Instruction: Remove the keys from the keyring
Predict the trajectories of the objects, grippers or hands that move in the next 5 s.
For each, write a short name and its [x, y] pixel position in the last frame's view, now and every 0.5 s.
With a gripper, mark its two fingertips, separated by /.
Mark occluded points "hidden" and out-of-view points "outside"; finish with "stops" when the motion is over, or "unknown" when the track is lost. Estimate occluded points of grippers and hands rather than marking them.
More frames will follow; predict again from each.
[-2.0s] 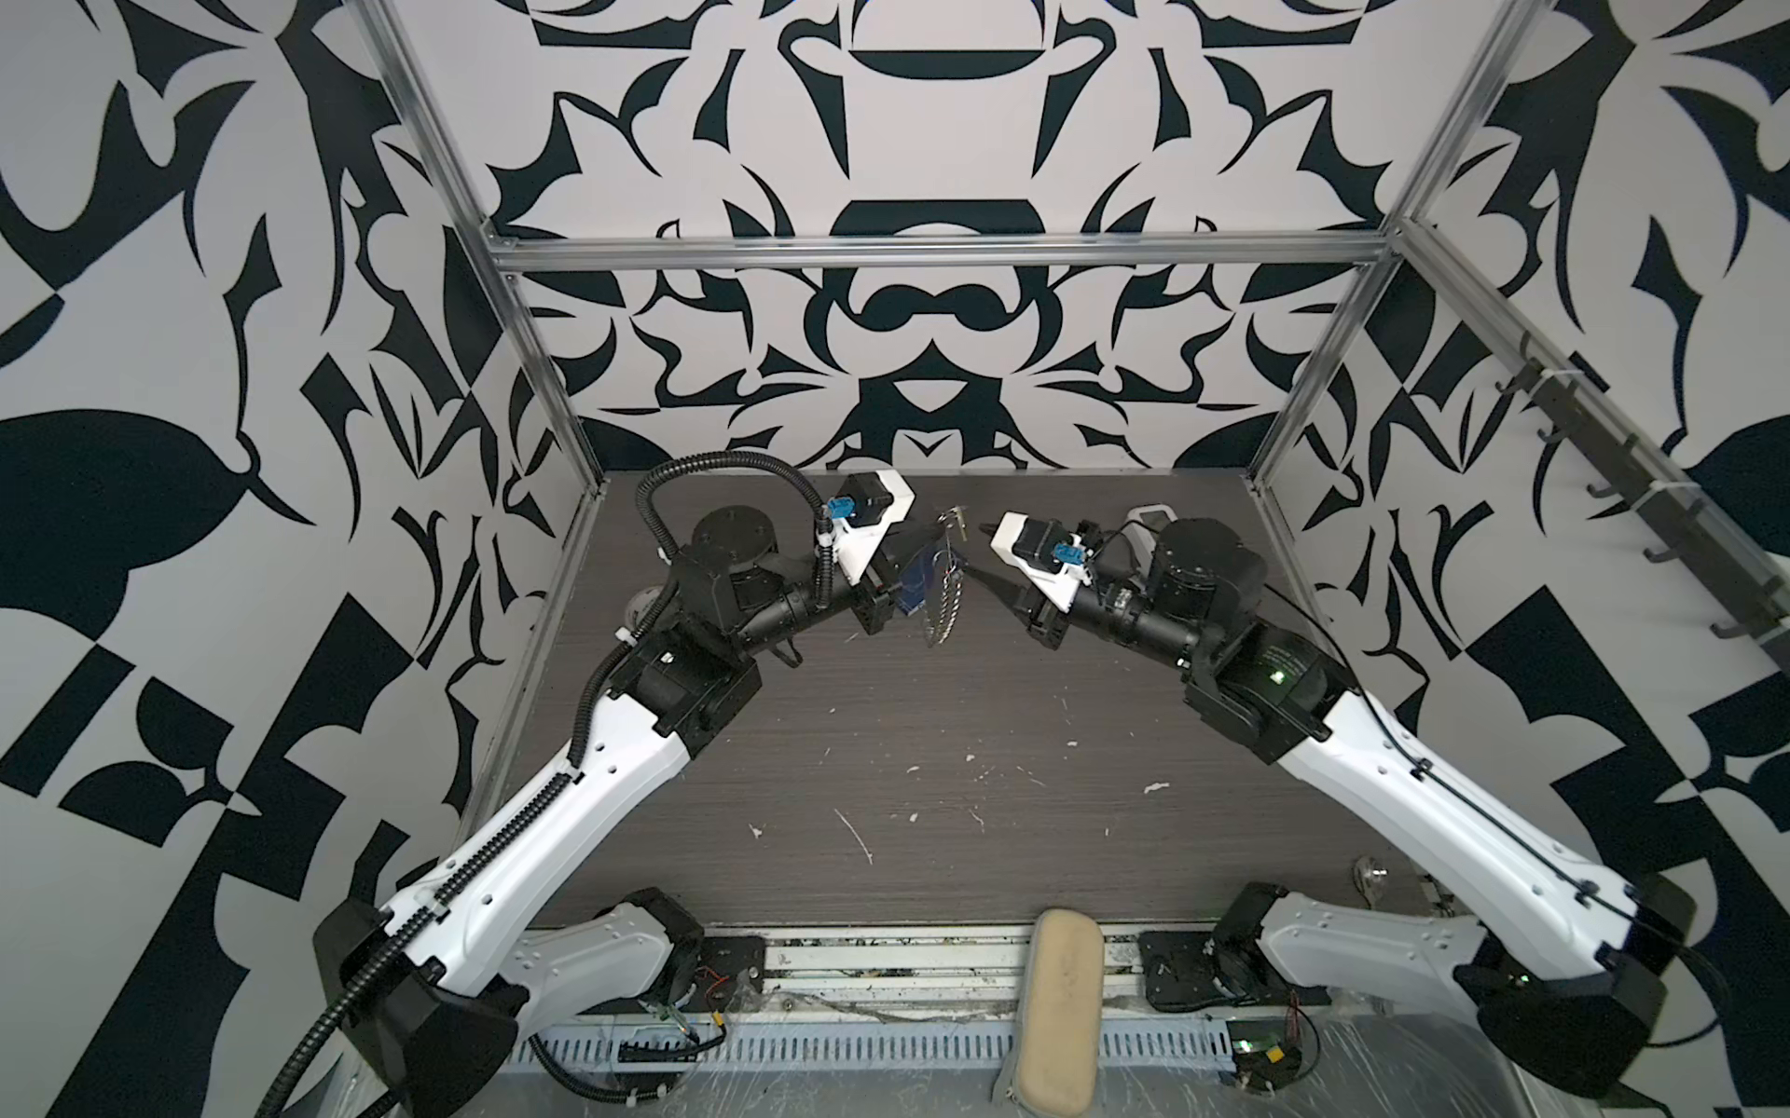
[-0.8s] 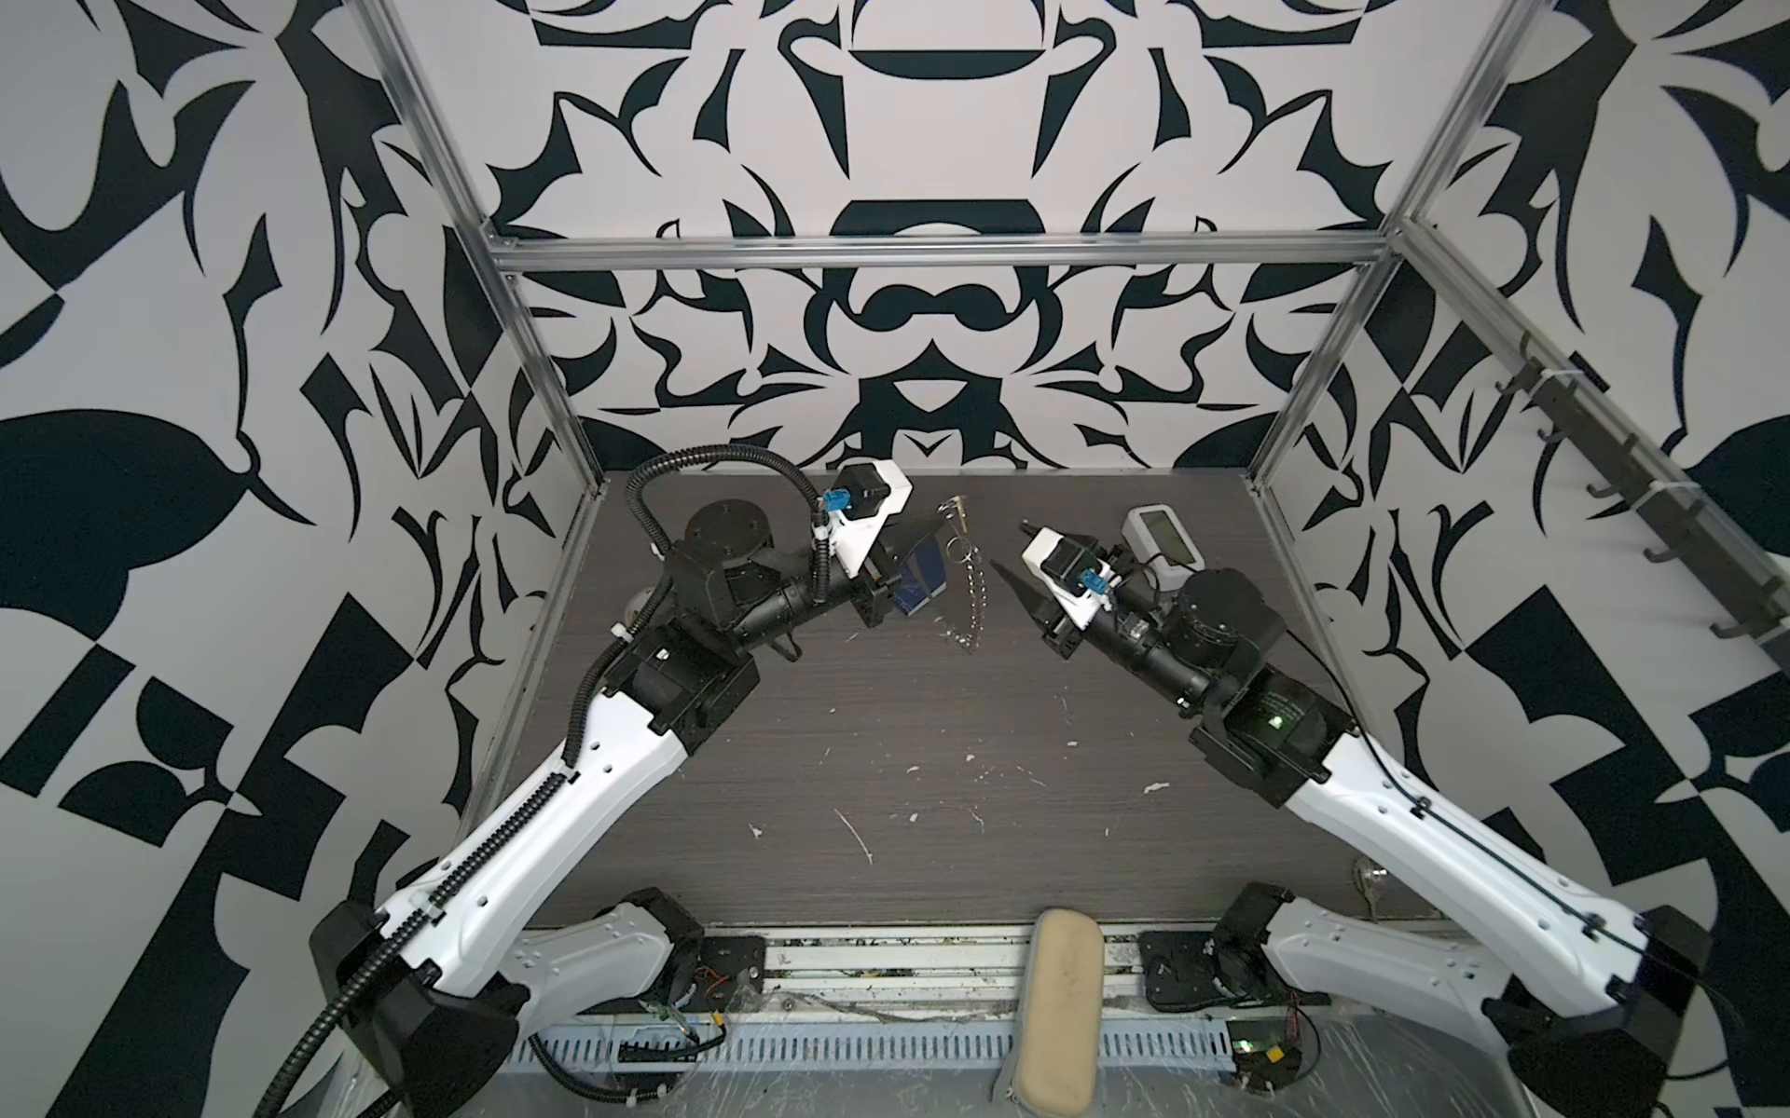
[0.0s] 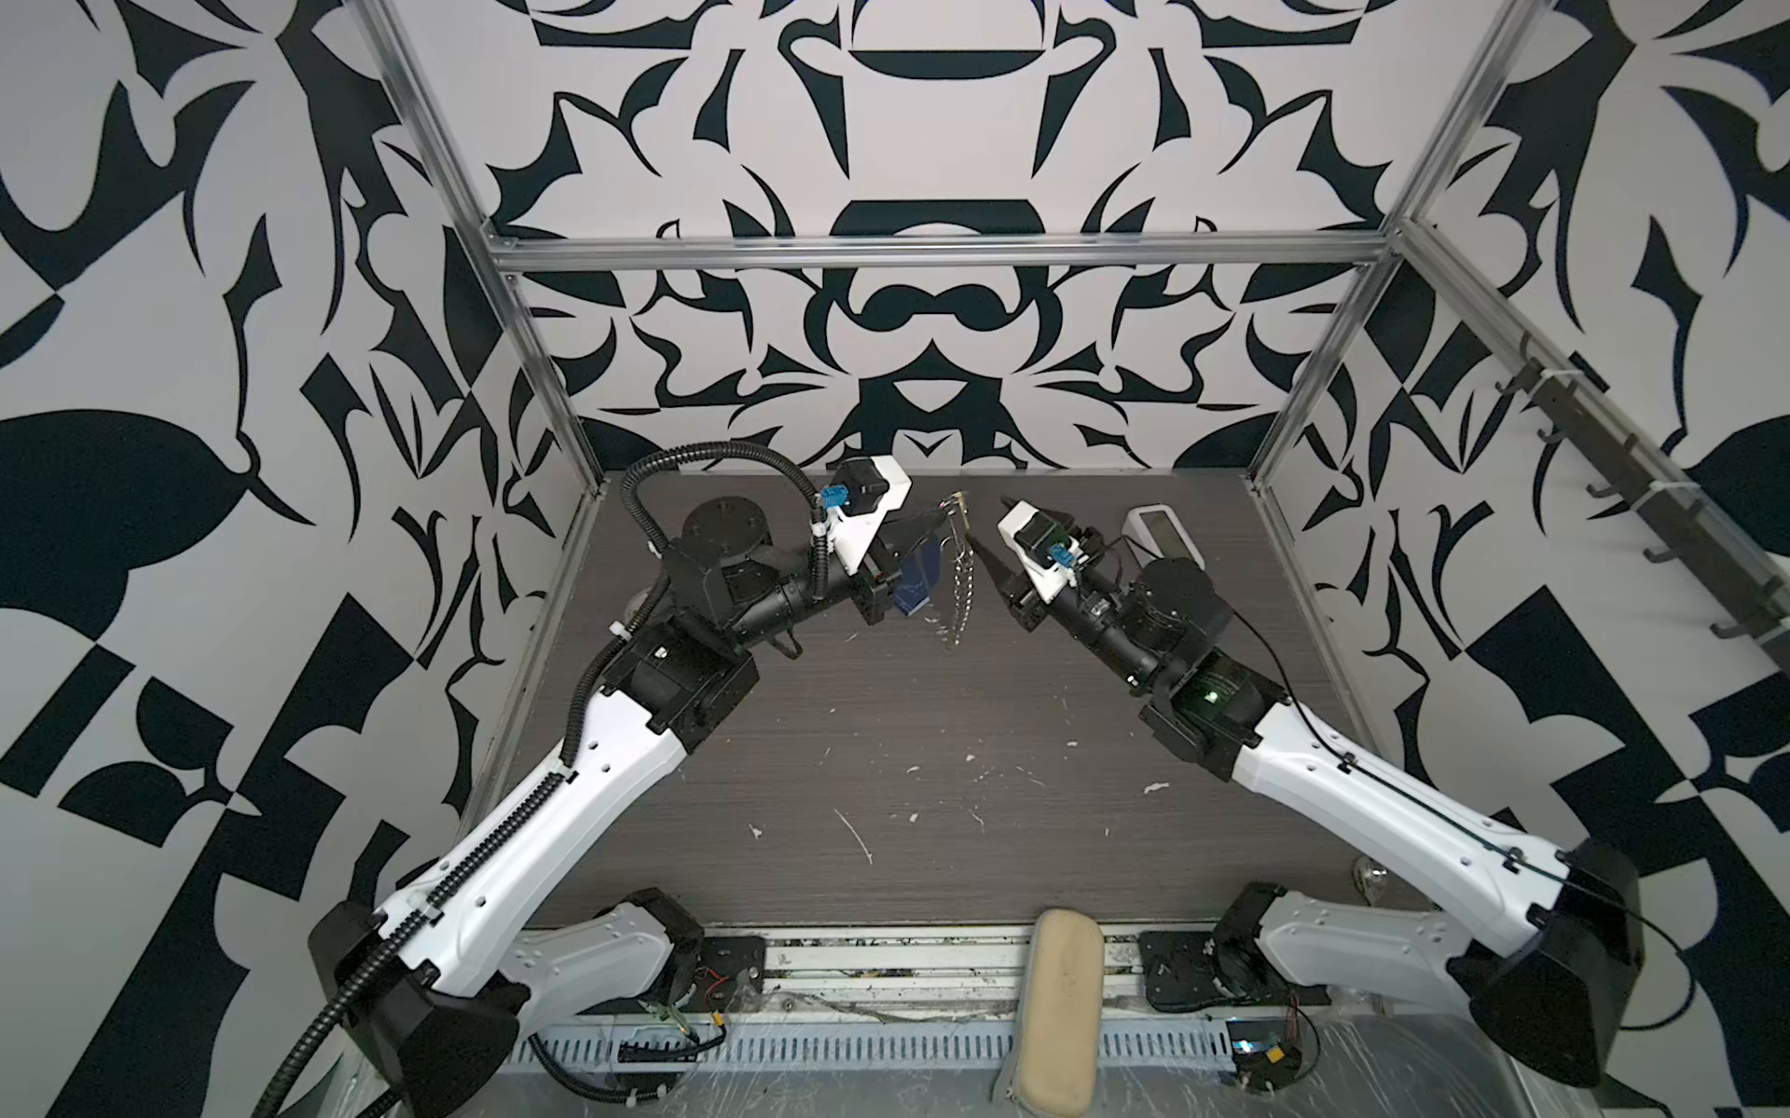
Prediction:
large metal keyring with small rings: [945, 573] [945, 573] [950, 576] [945, 571] [937, 568] [933, 570] [948, 610] [956, 630] [944, 614] stops
yellow-headed key: [959, 514] [961, 514] [967, 510] [975, 491] [965, 494] [954, 518] [960, 563] [958, 587] [938, 575] stops
robot's left gripper: [941, 512]/[941, 512] [943, 513]/[943, 513] [943, 513]/[943, 513] [943, 513]/[943, 513] [942, 510]/[942, 510] [942, 508]/[942, 508] [948, 548]/[948, 548] [951, 570]/[951, 570] [934, 552]/[934, 552] stops
robot's right gripper: [969, 535]/[1001, 501] [952, 534]/[986, 498] [958, 516]/[995, 481] [976, 483]/[1020, 452] [970, 464]/[1014, 426] [917, 515]/[951, 464] [1017, 543]/[1053, 486] [999, 564]/[1024, 518] [999, 581]/[1017, 538] [984, 550]/[1003, 513] [955, 570]/[961, 550]

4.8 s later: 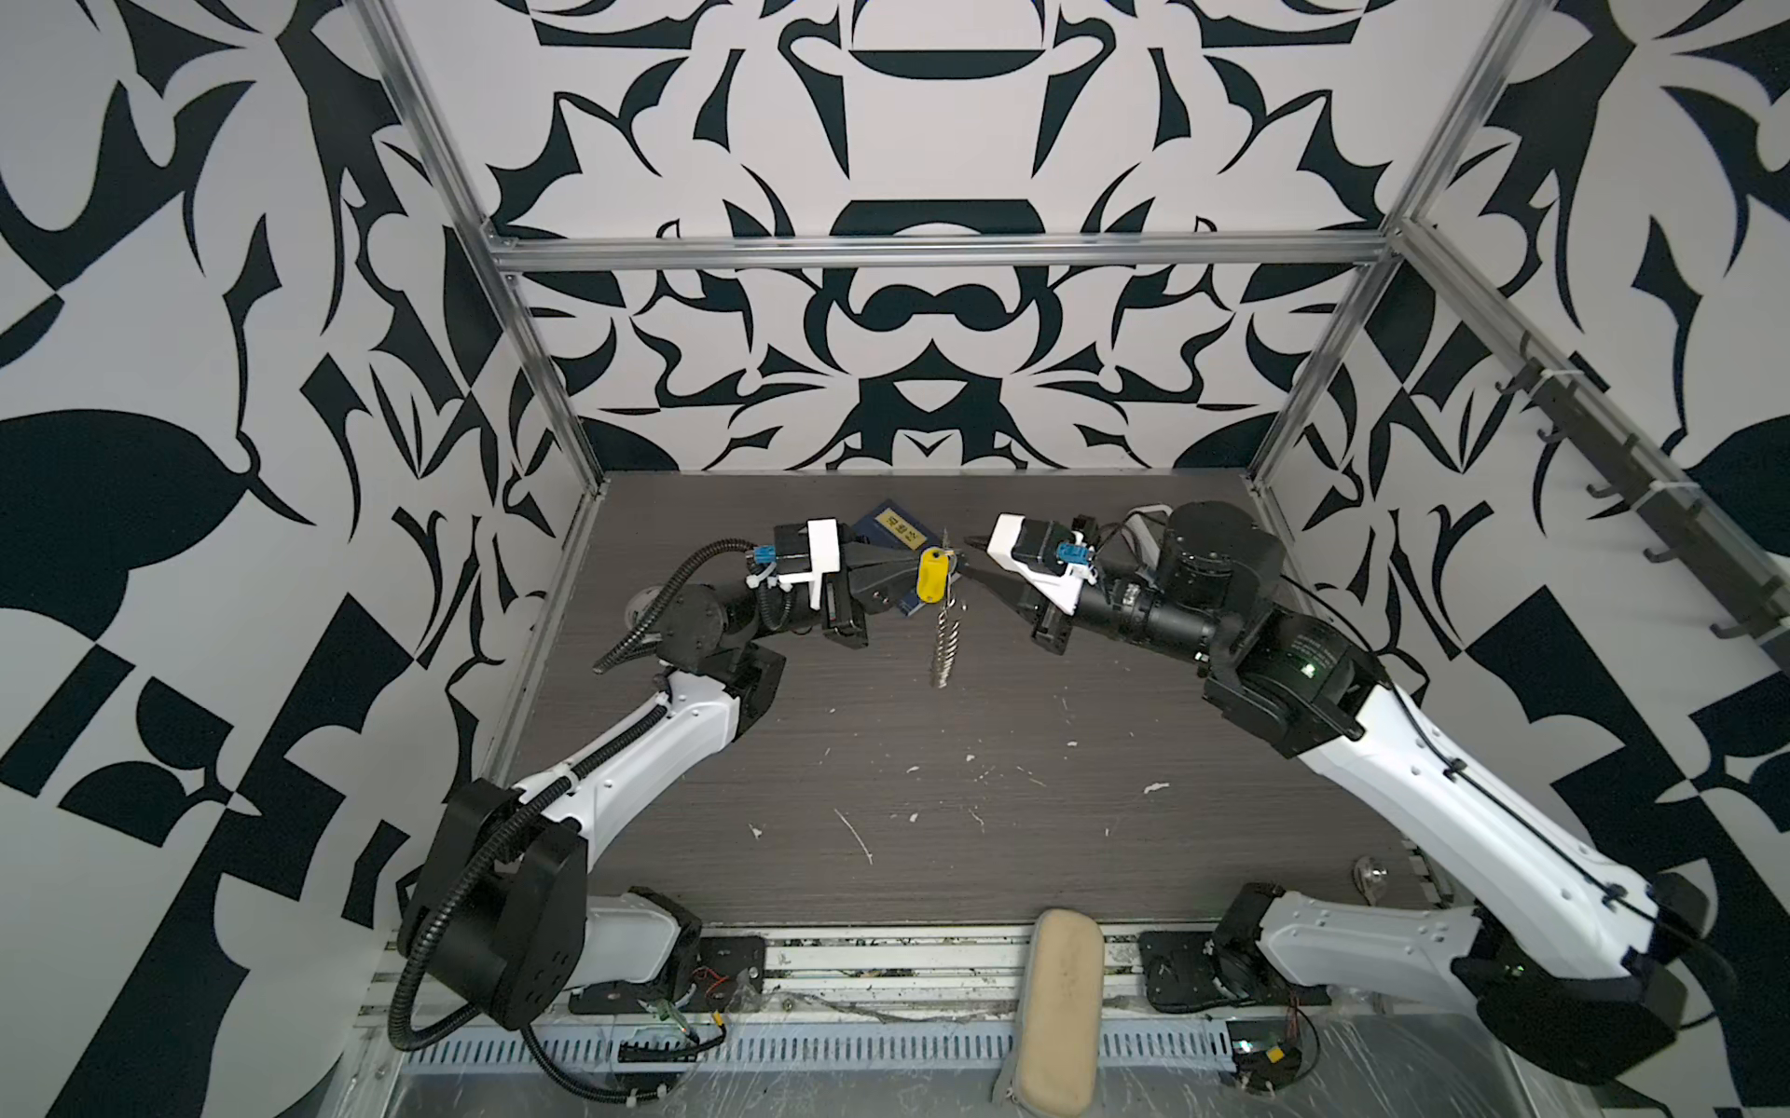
large metal keyring with small rings: [945, 618] [942, 624] [939, 631] [942, 636] [951, 643] [939, 660] [937, 674] stops
yellow-headed key: [934, 573] [933, 577] [932, 582] [934, 586] [937, 596] [926, 623] [926, 635] [923, 643] stops
robot's left gripper: [939, 556]/[939, 556] [940, 563]/[940, 563] [940, 566]/[940, 566] [917, 556]/[925, 589] [867, 573]/[883, 611] [905, 635]/[910, 666] [920, 635]/[923, 662] [927, 629]/[930, 656] [934, 623]/[936, 644] [937, 627]/[939, 650] [940, 635]/[940, 635]
robot's right gripper: [957, 566]/[966, 542] [954, 568]/[956, 558] [952, 568]/[952, 568] [953, 567]/[953, 567] [955, 585]/[955, 585] [946, 617]/[946, 617] [944, 625]/[944, 625] [942, 633]/[942, 633] stops

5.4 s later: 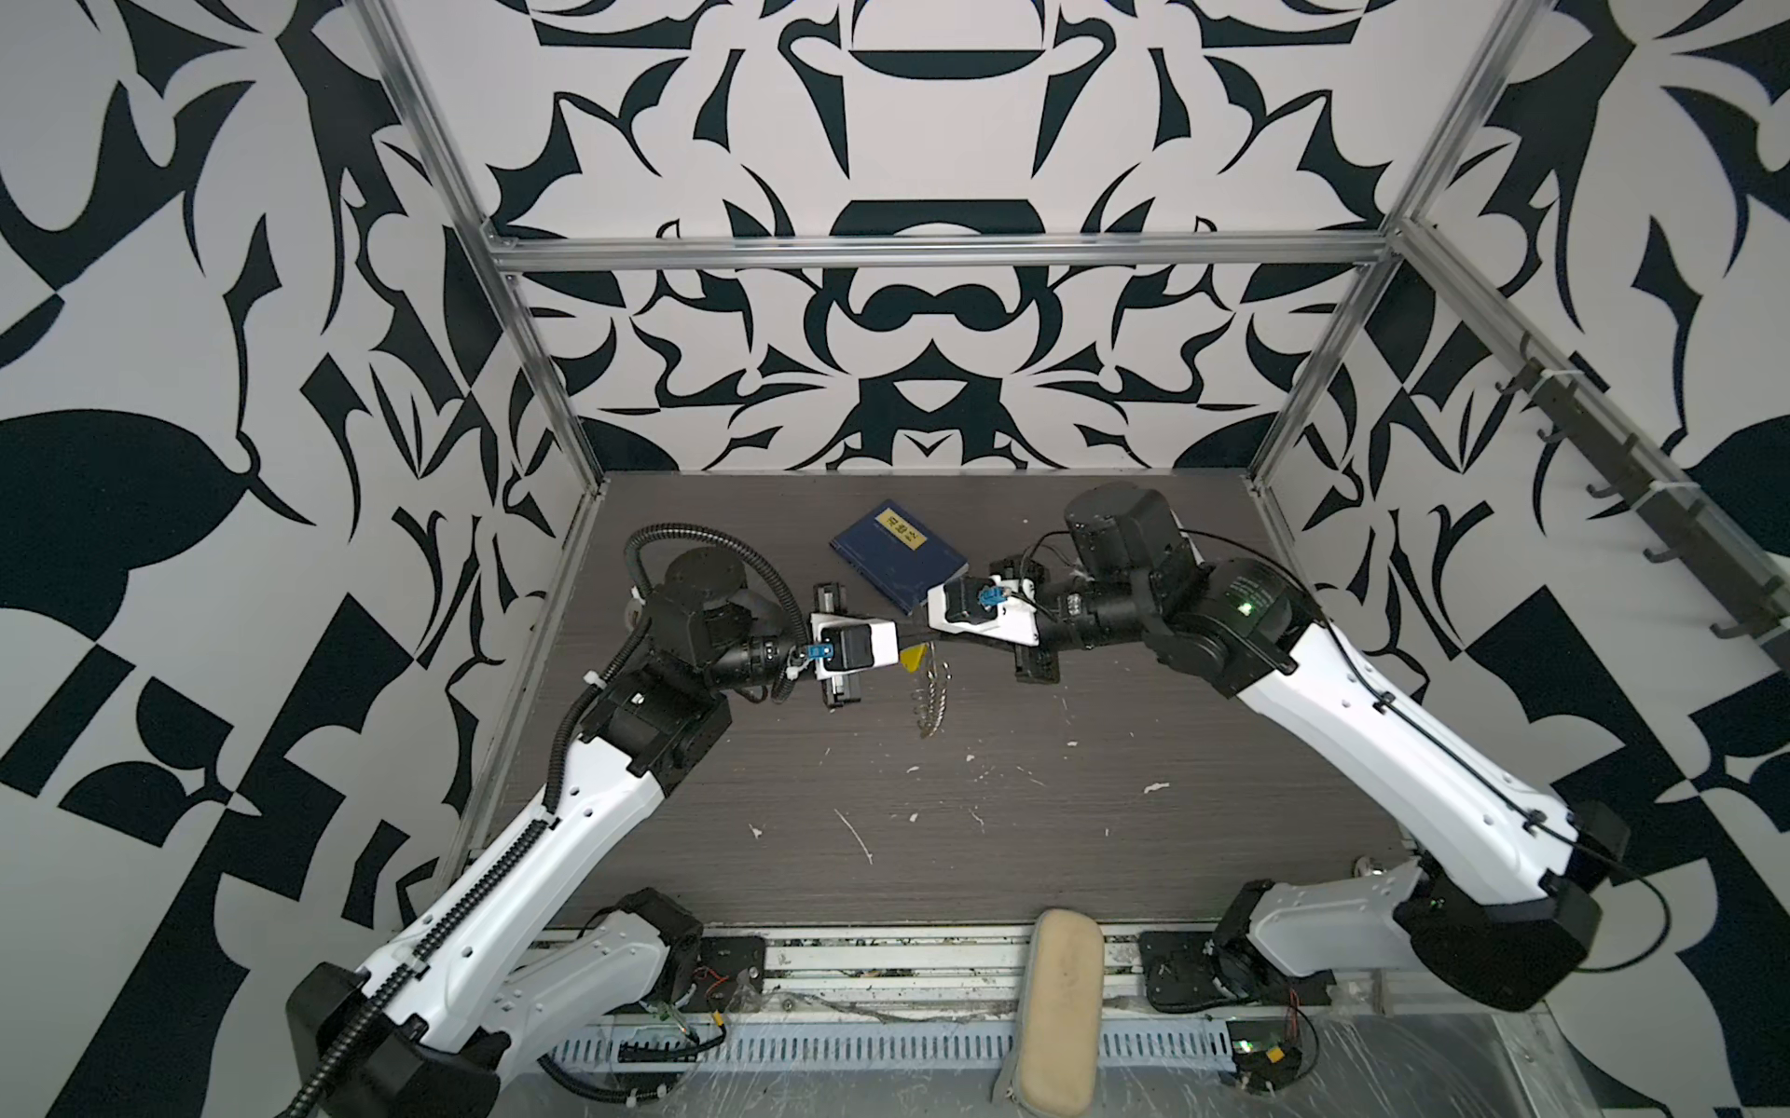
large metal keyring with small rings: [931, 682] [943, 685] [936, 680] [917, 654] [932, 669] [932, 668] [925, 657] [934, 657] [936, 646] [934, 646] [915, 660]
yellow-headed key: [915, 654] [917, 648] [920, 631] [912, 618] [914, 621] [912, 624] [912, 627] [912, 615] [913, 604] [909, 612] [906, 632]
robot's left gripper: [934, 628]/[934, 628] [927, 621]/[927, 621] [926, 601]/[926, 601] [923, 591]/[923, 591] [924, 596]/[924, 596] [925, 597]/[925, 597] [924, 599]/[924, 599] [918, 588]/[918, 588] [912, 568]/[912, 568] [916, 582]/[916, 582] [918, 603]/[918, 603]
robot's right gripper: [937, 634]/[937, 634] [946, 628]/[946, 628] [946, 615]/[946, 615] [936, 606]/[936, 603] [943, 623]/[947, 595] [936, 604]/[939, 578] [934, 606]/[934, 606] [946, 591]/[946, 591] [942, 565]/[942, 565] [950, 595]/[951, 582] [957, 596]/[960, 565]

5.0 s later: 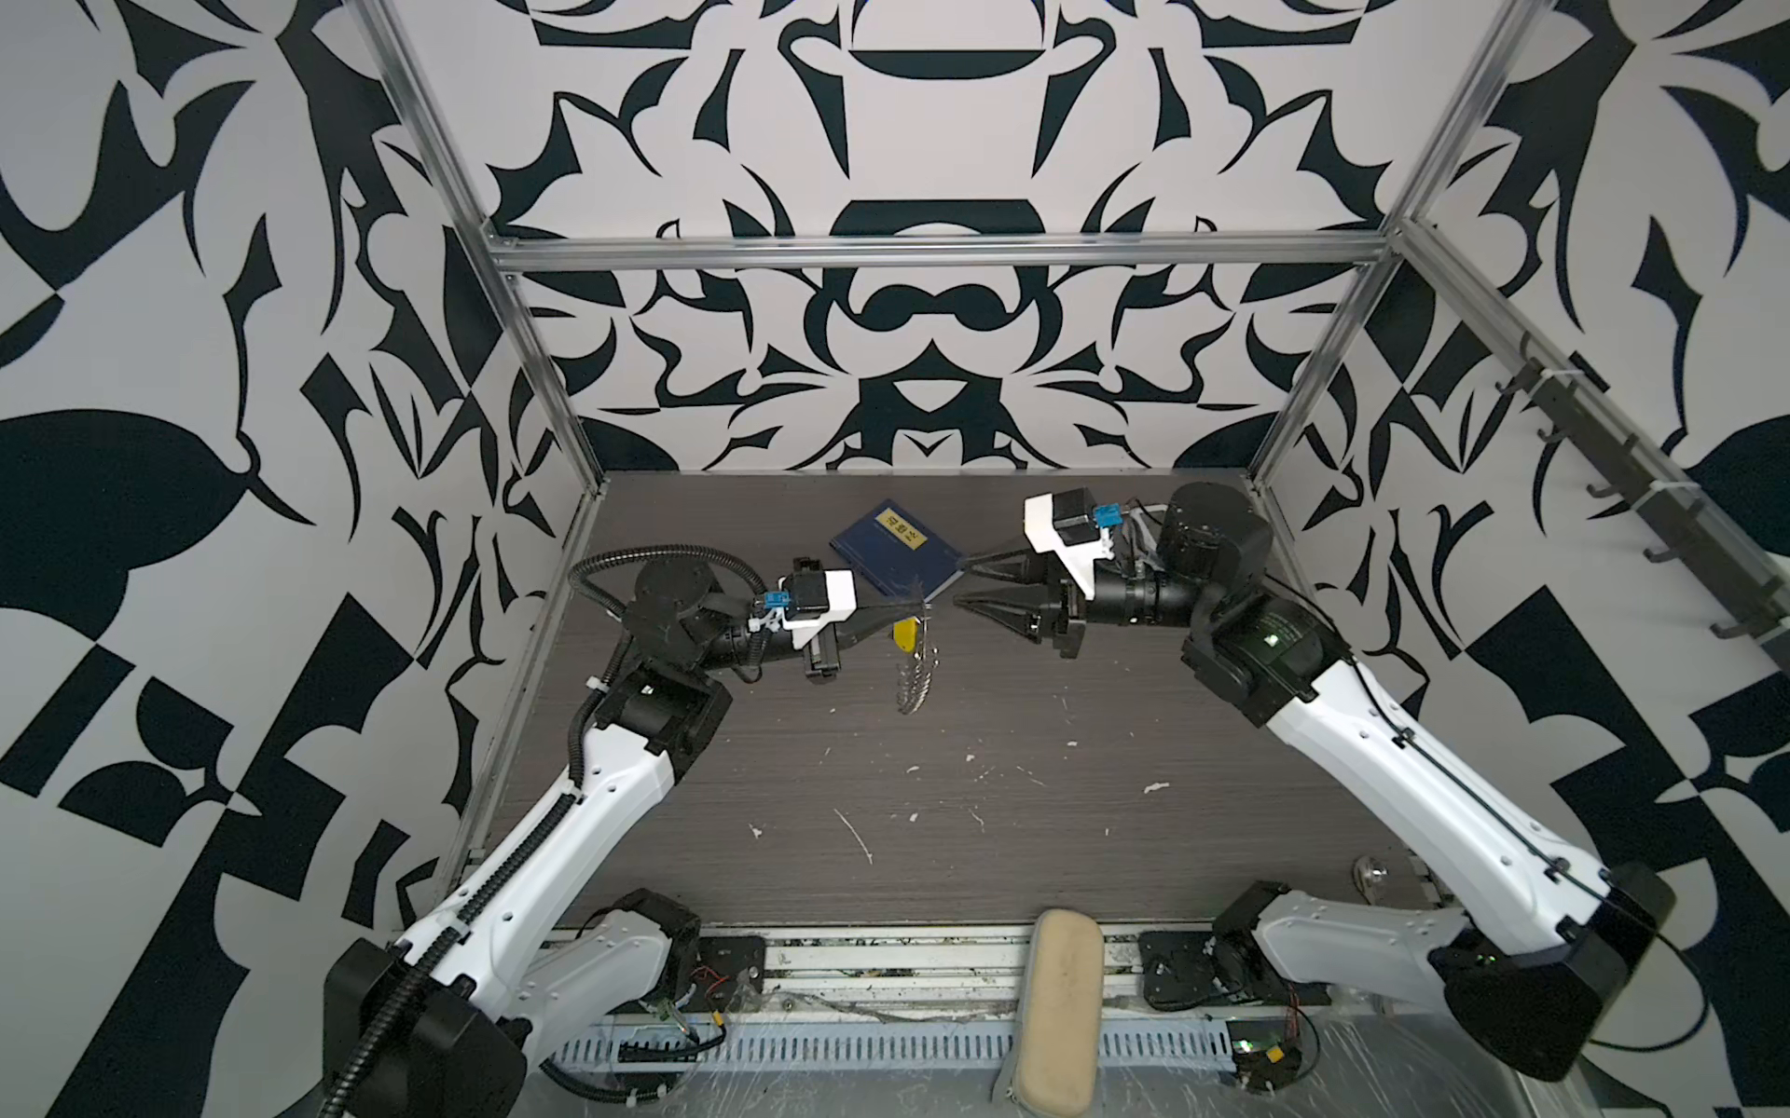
large metal keyring with small rings: [915, 660] [920, 674] [919, 666] [915, 674] [920, 668] [920, 649] [929, 620] [934, 613] [951, 633] [935, 652] [939, 648]
yellow-headed key: [906, 632] [909, 634] [908, 634] [906, 634] [906, 627] [906, 603] [911, 577] [922, 567] [928, 590] [922, 605] [920, 609]
robot's left gripper: [918, 603]/[918, 603] [919, 605]/[919, 605] [920, 604]/[920, 604] [920, 606]/[920, 606] [916, 605]/[916, 605] [912, 582]/[912, 582] [910, 554]/[910, 554] [917, 538]/[917, 538] [931, 557]/[931, 557] [929, 575]/[929, 575] [929, 581]/[929, 581]
robot's right gripper: [957, 596]/[960, 565] [945, 614]/[944, 590] [934, 616]/[933, 604] [931, 613]/[931, 613] [941, 607]/[941, 607] [941, 581]/[941, 581] [949, 544]/[949, 544] [958, 529]/[958, 529] [962, 571]/[963, 548] [964, 573]/[964, 536] [955, 606]/[952, 575]

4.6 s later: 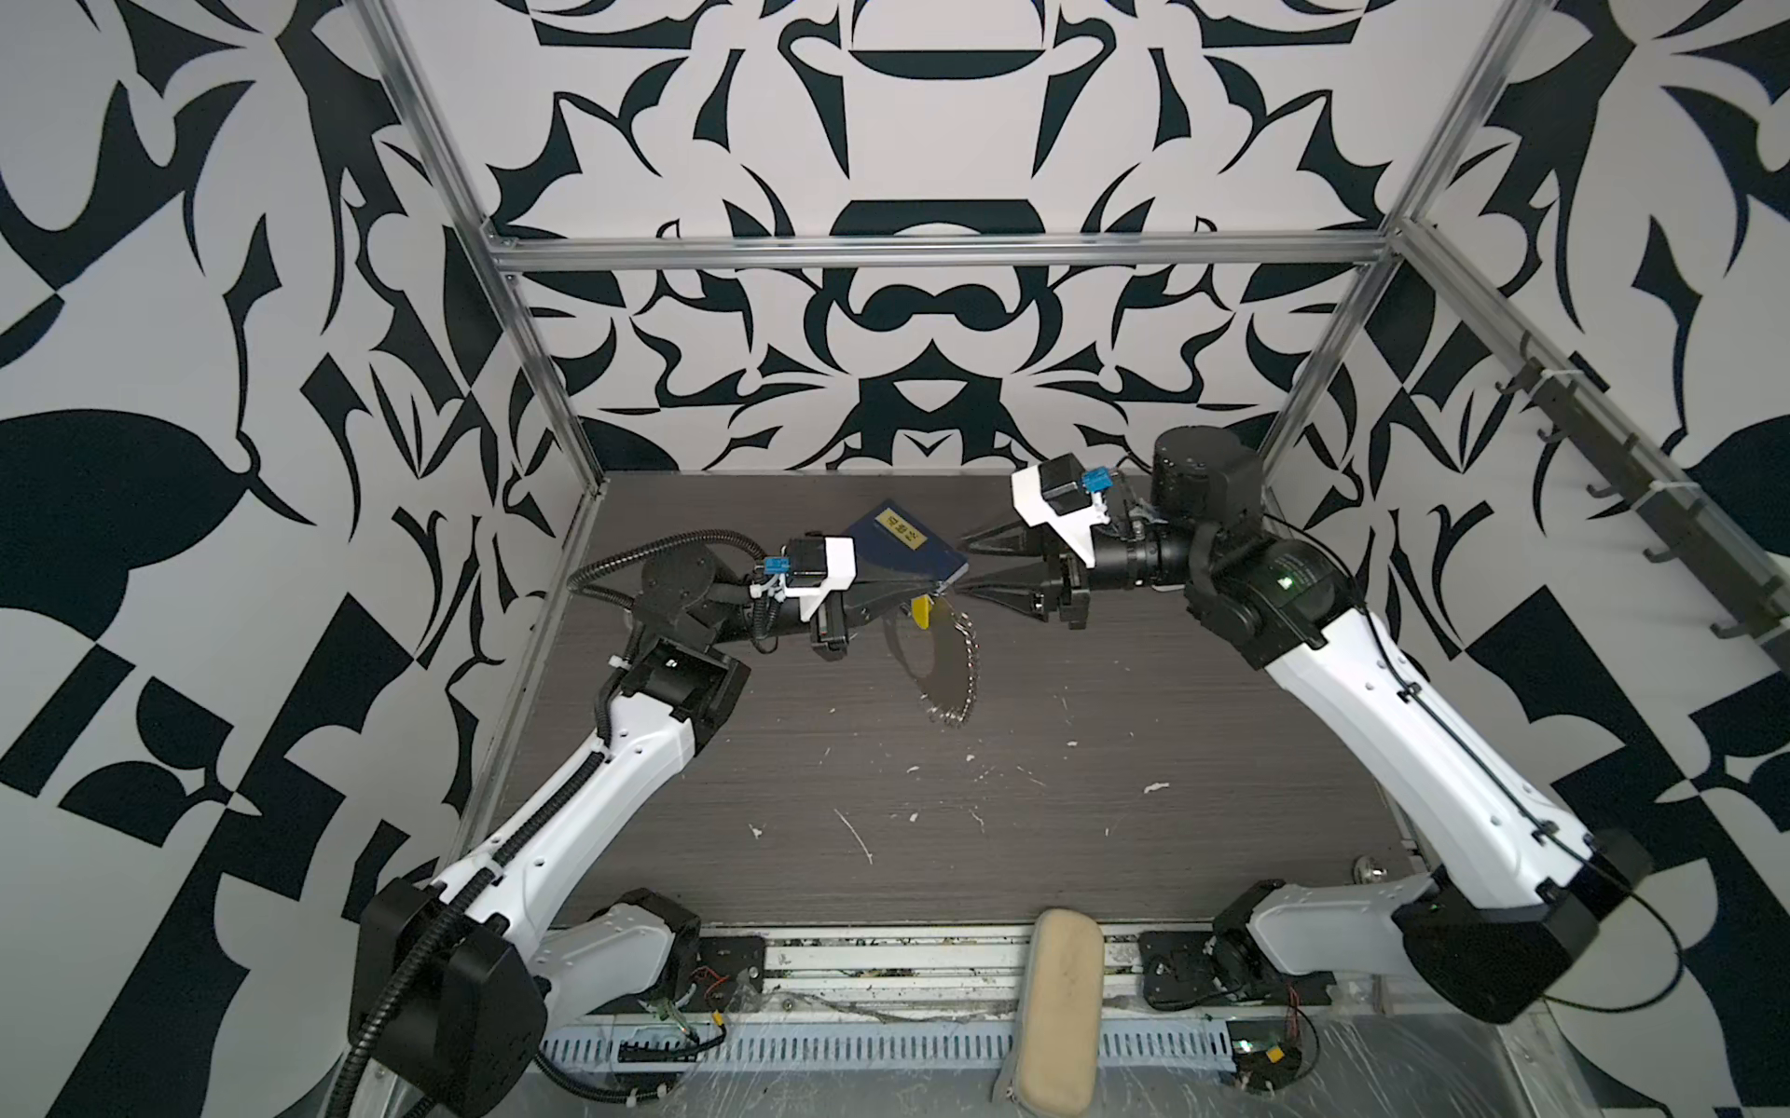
large metal keyring with small rings: [931, 657] [941, 645] [939, 644] [935, 645] [932, 633] [928, 610] [937, 585] [965, 576] [967, 614] [912, 673] [836, 729]
yellow-headed key: [920, 609] [920, 609] [919, 605] [918, 600] [917, 587] [916, 570] [923, 551] [950, 546] [959, 585] [925, 641] [874, 690]
robot's left gripper: [929, 579]/[929, 579] [929, 580]/[929, 580] [929, 581]/[929, 581] [924, 575]/[924, 575] [920, 561]/[920, 561] [915, 545]/[915, 545] [921, 524]/[921, 524] [953, 519]/[953, 519] [950, 555]/[950, 555] [893, 611]/[893, 611] [876, 667]/[876, 667]
robot's right gripper: [958, 584]/[957, 546] [952, 608]/[950, 579] [942, 594]/[942, 593] [956, 579]/[956, 579] [954, 558]/[954, 558] [947, 535]/[947, 535] [950, 509]/[950, 509] [972, 499]/[972, 499] [986, 552]/[986, 552] [1055, 603]/[1055, 603] [1050, 586]/[1050, 586]

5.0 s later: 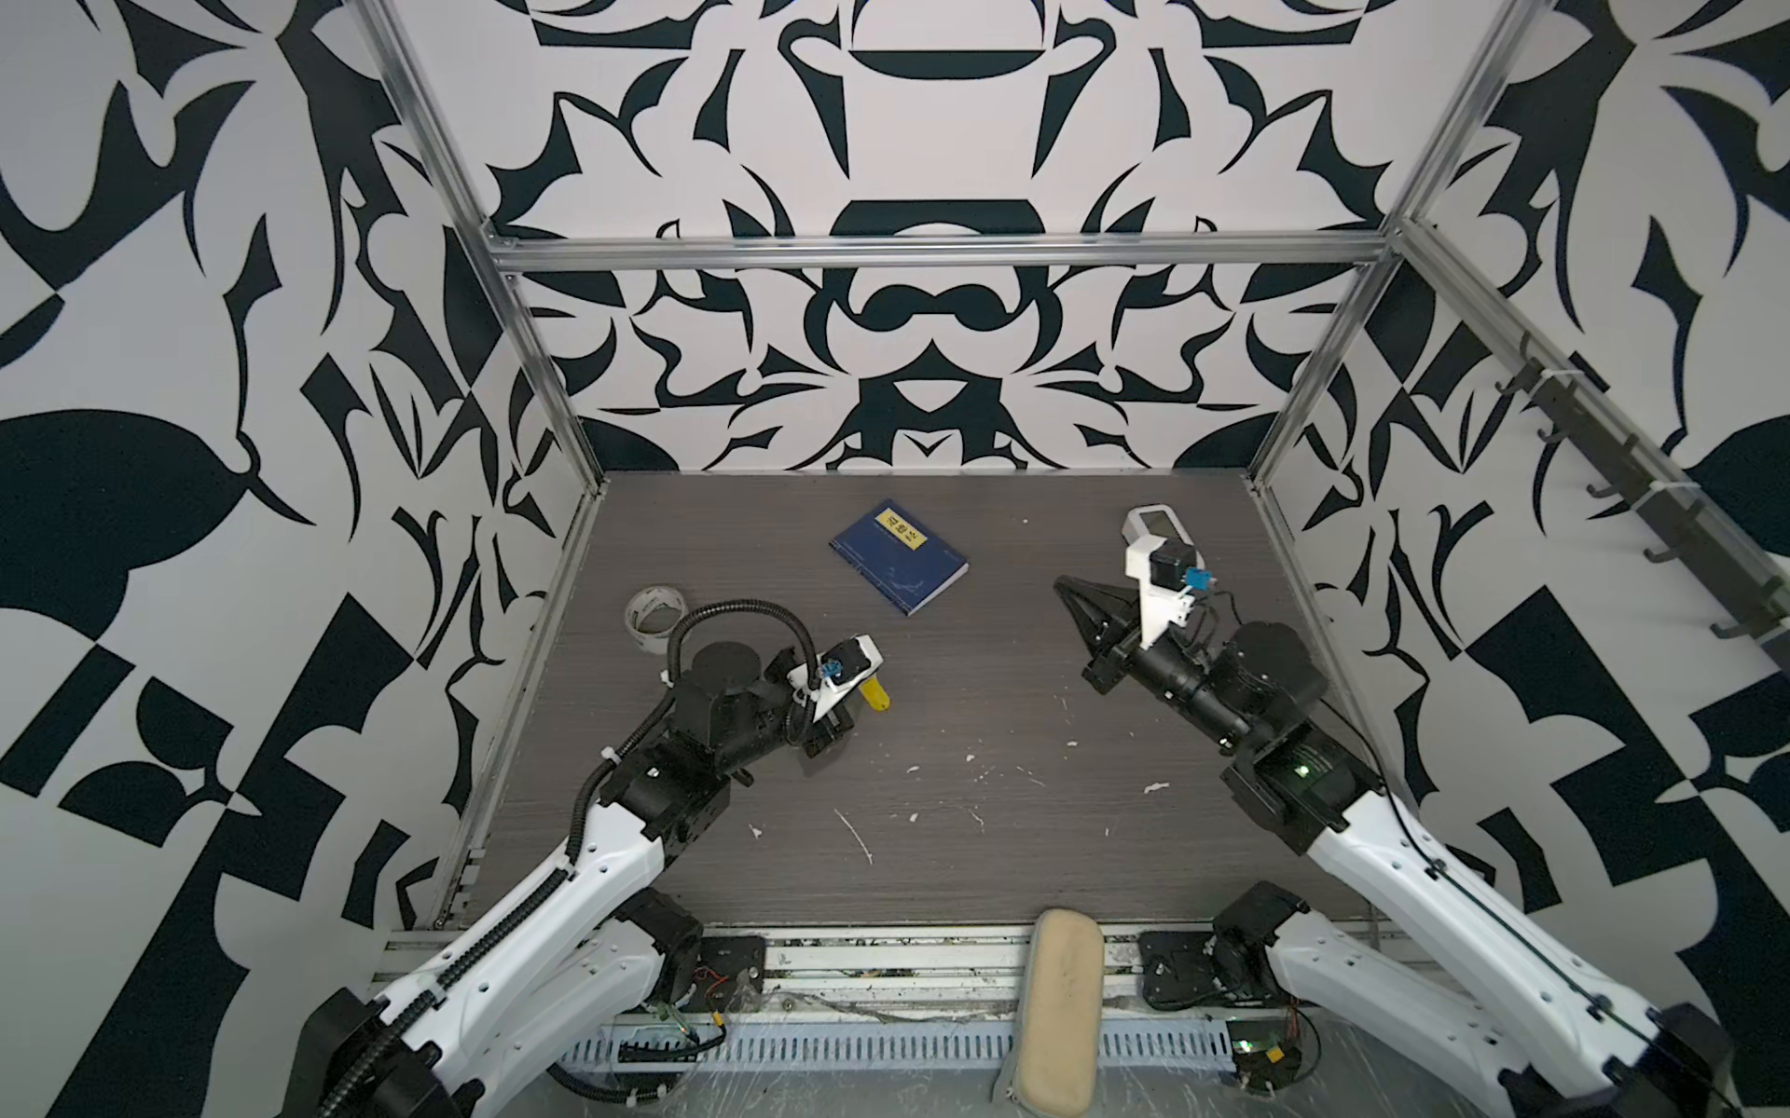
large metal keyring with small rings: [833, 729] [879, 724] [905, 719] [907, 708] [912, 707] [910, 732] [917, 735] [924, 727] [925, 723] [929, 716] [939, 702]
yellow-headed key: [873, 690] [897, 687] [915, 685] [917, 687] [911, 688] [911, 684] [915, 680] [914, 675] [913, 671] [914, 664] [915, 654]
robot's left gripper: [875, 666]/[875, 666] [909, 665]/[909, 665] [931, 660]/[931, 660] [935, 662]/[935, 662] [934, 664]/[934, 664] [934, 665]/[934, 665] [935, 664]/[935, 664] [933, 659]/[933, 659] [922, 651]/[922, 651] [925, 643]/[925, 643] [926, 630]/[926, 630]
robot's right gripper: [1057, 582]/[1057, 582] [1010, 608]/[1011, 606] [976, 652]/[984, 621] [931, 699]/[934, 668] [932, 691]/[933, 667] [928, 681]/[928, 680] [926, 688]/[926, 677] [928, 681]/[928, 681] [939, 671]/[939, 671] [952, 661]/[952, 661] [957, 646]/[957, 646]

